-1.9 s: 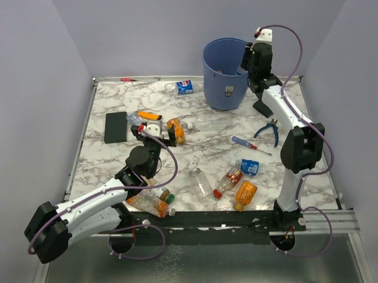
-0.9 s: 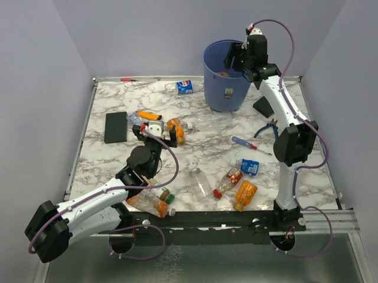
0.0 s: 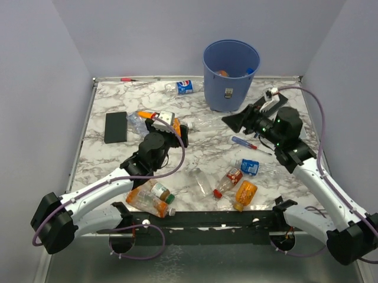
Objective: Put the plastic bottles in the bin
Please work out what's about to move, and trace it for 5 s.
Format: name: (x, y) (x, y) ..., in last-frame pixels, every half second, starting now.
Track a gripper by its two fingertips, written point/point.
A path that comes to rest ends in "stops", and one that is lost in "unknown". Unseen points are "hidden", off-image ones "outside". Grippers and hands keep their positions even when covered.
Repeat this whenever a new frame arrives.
clear wide bottle with silver lid: (200, 182) (201, 182) (201, 180) (201, 178) (201, 176) (199, 174) (198, 139) (195, 137) (201, 147) stops
robot's left gripper: (166, 123)/(188, 127) (181, 156)/(199, 158) (183, 180)/(202, 181) (191, 184)/(208, 186) (193, 180)/(208, 183) (190, 177)/(205, 182) (190, 129)/(204, 144) (185, 133)/(198, 146) (202, 143)/(209, 161) (201, 143)/(208, 160) (194, 137)/(205, 152)
robot's right gripper: (223, 120)/(233, 119) (224, 147)/(233, 148) (223, 146)/(232, 148) (223, 148)/(232, 151) (224, 149)/(232, 151) (221, 147)/(231, 149) (222, 132)/(231, 132) (228, 131)/(236, 127) (222, 122)/(229, 114) (205, 122)/(214, 112) (201, 130)/(210, 120)

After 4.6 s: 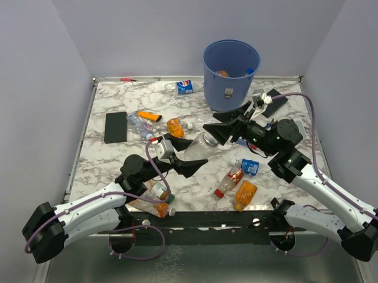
clear wide bottle with silver lid: (200, 147) (199, 145) (197, 143) (197, 143) (197, 145) (198, 145) (198, 145) (200, 143) (208, 131) (222, 100) (236, 70)
robot's left gripper: (199, 142)/(207, 158) (194, 137)/(204, 152) (194, 138)/(205, 153) (196, 139)/(206, 154) (196, 141)/(206, 155) (197, 141)/(207, 155) (197, 141)/(207, 156) (197, 142)/(208, 157) (191, 135)/(206, 153) (172, 128)/(193, 138) (167, 126)/(189, 134)
robot's right gripper: (204, 124)/(213, 114) (200, 130)/(209, 120) (194, 134)/(203, 123) (196, 123)/(208, 112) (191, 134)/(204, 123) (190, 136)/(203, 125) (190, 137)/(203, 127) (193, 134)/(202, 128) (211, 100)/(223, 95) (265, 21)/(279, 25) (245, 40)/(256, 42)

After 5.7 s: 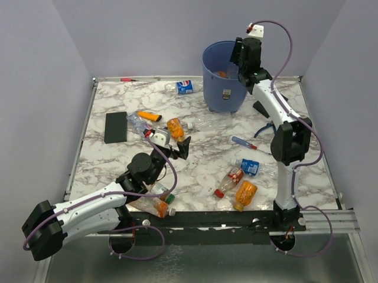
blue plastic bin: (229, 77) (220, 80) (215, 83) (215, 83) (215, 83) (217, 86) stops
clear bottle with blue cap: hidden (231, 82) (227, 85) (227, 85) (227, 85) (221, 86) stops
clear wide bottle with silver lid: (234, 70) (227, 73) (223, 75) (222, 76) (221, 76) (222, 86) (225, 91) stops
clear bottle with white cap: (210, 123) (210, 125) (210, 129) stops
robot's left gripper: (169, 128)/(190, 136) (170, 128)/(191, 136) (170, 128)/(192, 137) (172, 128)/(193, 137) (172, 128)/(193, 138) (173, 129)/(194, 138) (175, 130)/(195, 139) (173, 128)/(195, 136) (157, 131)/(176, 127) (162, 126)/(181, 121) (165, 128)/(181, 124)
robot's right gripper: (234, 52)/(244, 54) (224, 57)/(234, 60) (221, 60)/(231, 61) (220, 60)/(230, 60) (218, 65)/(227, 65) (216, 82)/(225, 81) (213, 62)/(233, 62) (231, 94)/(249, 93) (230, 143)/(245, 145) stops

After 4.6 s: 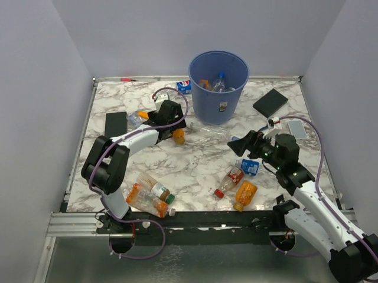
small orange juice bottle: (176, 131) (176, 131) (172, 125) (169, 121) (168, 121) (166, 121) (164, 121) (166, 121) (181, 122) (199, 147) (200, 158)
robot's left gripper: (162, 126)/(181, 121) (166, 128)/(181, 125) (166, 130)/(176, 127) (160, 121)/(165, 116) (161, 120)/(160, 114) (159, 122)/(158, 115) (157, 123)/(157, 116) (156, 126)/(158, 114) (140, 121)/(153, 112) (179, 121)/(192, 144) (196, 149)/(198, 175)
robot's right gripper: (229, 142)/(242, 143) (230, 144)/(243, 144) (229, 145)/(242, 145) (204, 155)/(214, 147) (176, 138)/(191, 129) (162, 129)/(178, 120) (164, 133)/(175, 128) (166, 135)/(173, 131) (186, 136)/(194, 132) (208, 161)/(214, 154) (205, 168)/(210, 160)

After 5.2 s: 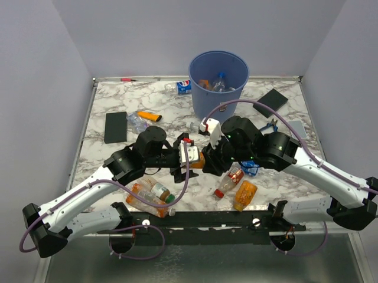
small orange juice bottle: (198, 160) (197, 160) (200, 152) (201, 147) (201, 145) (204, 140) (215, 115) (230, 68) (227, 78) (225, 85) (225, 87)
robot's left gripper: (197, 151)/(199, 174) (199, 155)/(201, 170) (204, 150)/(210, 161) (208, 143)/(212, 152) (207, 142)/(212, 152) (206, 144)/(211, 153) (170, 117)/(191, 126) (137, 130)/(161, 129) (138, 130)/(162, 130) (139, 131)/(163, 130) (141, 131)/(165, 131)
robot's right gripper: (204, 169)/(208, 161) (204, 170)/(209, 160) (208, 156)/(219, 139) (196, 137)/(208, 125) (192, 133)/(201, 125) (192, 135)/(197, 130) (224, 86)/(234, 83) (234, 48)/(243, 49) (227, 65)/(236, 65) (215, 75)/(234, 75) (226, 44)/(249, 46)

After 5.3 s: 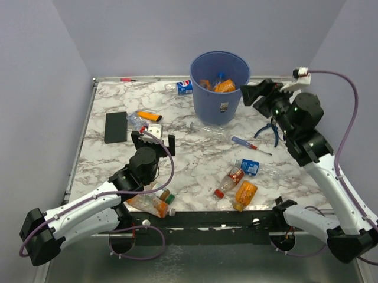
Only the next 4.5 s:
clear bottle with white cap: (209, 131) (209, 131) (209, 131) (209, 130) (204, 134) (203, 132) (201, 132) (197, 133) (196, 130) (191, 127)
robot's left gripper: (149, 132)/(172, 135) (179, 140)/(198, 149) (174, 137)/(194, 146) (172, 136)/(192, 145) (172, 136)/(192, 144) (172, 137)/(192, 145) (172, 137)/(192, 145) (169, 135)/(190, 140) (176, 135)/(191, 136) (192, 137)/(203, 142)
robot's right gripper: (242, 85)/(261, 87) (236, 140)/(252, 145) (221, 137)/(237, 138) (216, 129)/(231, 128) (206, 144)/(218, 142) (202, 146)/(216, 145) (201, 146)/(212, 146) (204, 153)/(209, 152) (203, 150)/(206, 148) (197, 155)/(198, 152)

